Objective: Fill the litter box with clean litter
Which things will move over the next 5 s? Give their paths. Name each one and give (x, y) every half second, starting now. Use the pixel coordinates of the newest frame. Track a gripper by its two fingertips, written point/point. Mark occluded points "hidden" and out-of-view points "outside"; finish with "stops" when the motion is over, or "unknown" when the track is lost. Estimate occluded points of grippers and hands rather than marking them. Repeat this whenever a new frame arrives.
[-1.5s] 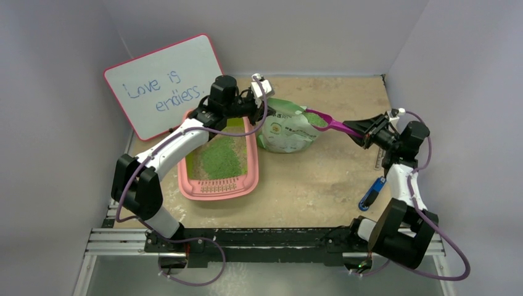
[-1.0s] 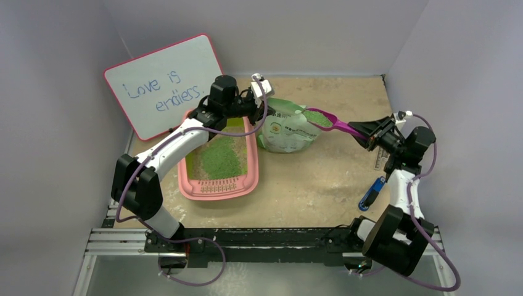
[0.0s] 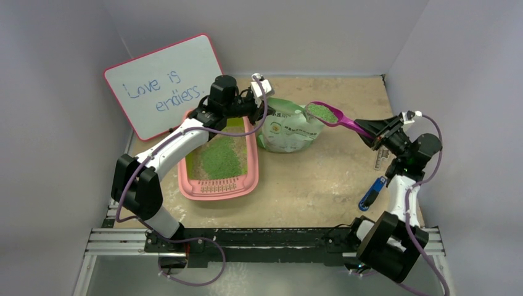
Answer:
magenta plastic scoop: (332, 117) (328, 120) (324, 123) (314, 128) (294, 133) (274, 139) (260, 137) (248, 135) (239, 133) (242, 131) (243, 129)
robot's left gripper: (275, 110)/(275, 111) (274, 108)/(275, 109) (274, 107)/(274, 108) (273, 107)/(274, 108) (273, 106)/(273, 107) (272, 105)/(273, 105) (272, 104)/(272, 105) (272, 101)/(273, 102) stops
robot's right gripper: (356, 120)/(354, 124) (353, 124)/(352, 127) (353, 126)/(351, 129) (341, 130)/(340, 133) (322, 134)/(321, 137) (296, 135)/(296, 139) (278, 134)/(279, 138) (265, 132)/(266, 135) (251, 130)/(254, 132) (249, 128)/(254, 129) (246, 129)/(251, 128)

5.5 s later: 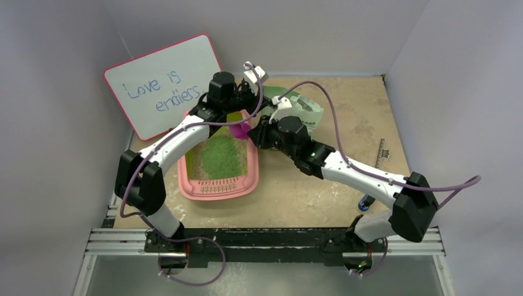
magenta plastic scoop: (244, 132) (244, 141) (240, 145) (235, 147) (228, 150) (217, 161) (239, 159) (237, 149) (227, 144) (240, 141) (254, 140)
robot's right gripper: (249, 131)/(254, 130) (251, 141)/(256, 139) (234, 158)/(238, 154) (232, 149)/(237, 146) (219, 146)/(223, 143) (217, 163)/(221, 159) (240, 159)/(245, 156) (235, 146)/(240, 143) (228, 144)/(233, 142) (248, 147)/(252, 145) (264, 140)/(268, 140)

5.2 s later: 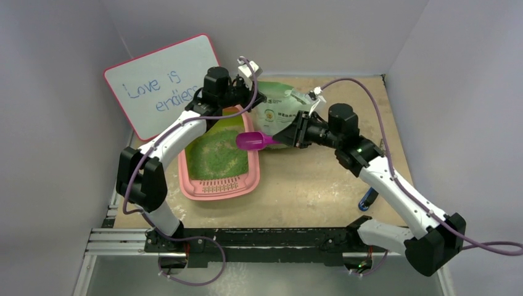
magenta plastic scoop: (259, 140) (289, 133) (315, 116) (321, 107) (313, 108) (308, 112) (305, 116) (309, 115) (315, 113) (321, 115) (326, 115)
robot's left gripper: (267, 97)/(267, 98) (267, 98)/(268, 99) (267, 98)/(268, 99) (271, 103)/(271, 104) stops
robot's right gripper: (274, 136)/(277, 136) (304, 130)/(308, 130) (327, 117)/(332, 118) (330, 101)/(336, 101) (321, 101)/(326, 101) (316, 108)/(322, 108) (299, 118)/(303, 118) (303, 116)/(306, 118) (328, 111)/(328, 114) (334, 116)/(333, 119) (345, 116)/(343, 119)

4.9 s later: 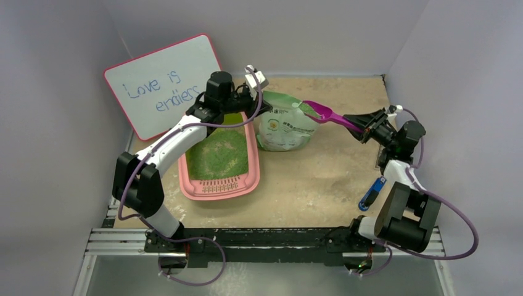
magenta plastic scoop: (326, 115) (326, 115) (326, 116) (326, 118) (324, 117) (318, 119) (290, 128) (261, 137) (242, 131) stops
robot's right gripper: (344, 116)/(342, 120) (345, 117)/(343, 121) (345, 119)/(343, 123) (345, 122)/(343, 126) (345, 121)/(343, 125) (346, 121)/(344, 125) (337, 128)/(335, 131) (286, 134)/(287, 138) (247, 123)/(251, 125) (235, 127)/(240, 126) (231, 130)/(236, 126)

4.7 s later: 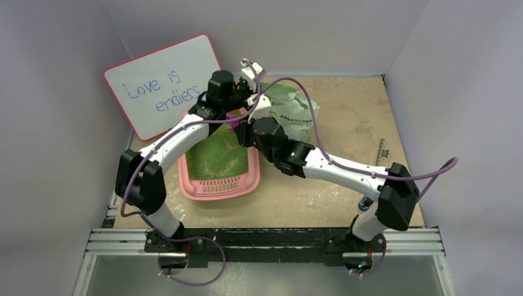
magenta plastic scoop: (238, 126) (238, 134) (275, 145) (301, 162) (290, 175) (288, 175) (294, 173) stops
robot's right gripper: (236, 127)/(241, 126) (232, 133)/(237, 129) (291, 139)/(295, 138) (321, 170)/(325, 172) (302, 168)/(304, 171) (302, 165)/(311, 176) (315, 130)/(330, 137) (303, 120)/(315, 120) (300, 124)/(305, 112) (310, 119)/(312, 103) (306, 115)/(308, 97)

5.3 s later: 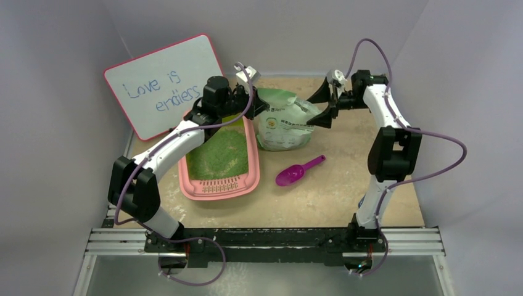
robot's left gripper: (269, 104)/(270, 105) (269, 105)/(270, 106) (265, 98)/(270, 103) (264, 102)/(270, 108) (270, 103)/(270, 104) (271, 107)/(272, 108) (269, 108)/(270, 108) (260, 104)/(260, 104) stops
robot's right gripper: (306, 121)/(305, 102) (299, 124)/(300, 116) (301, 114)/(301, 114) (301, 113)/(301, 112) (306, 111)/(310, 103) (311, 123)/(314, 110) (310, 115)/(310, 115) (308, 118)/(308, 118) (313, 118)/(319, 115) (292, 106)/(297, 85) (285, 113)/(286, 95)

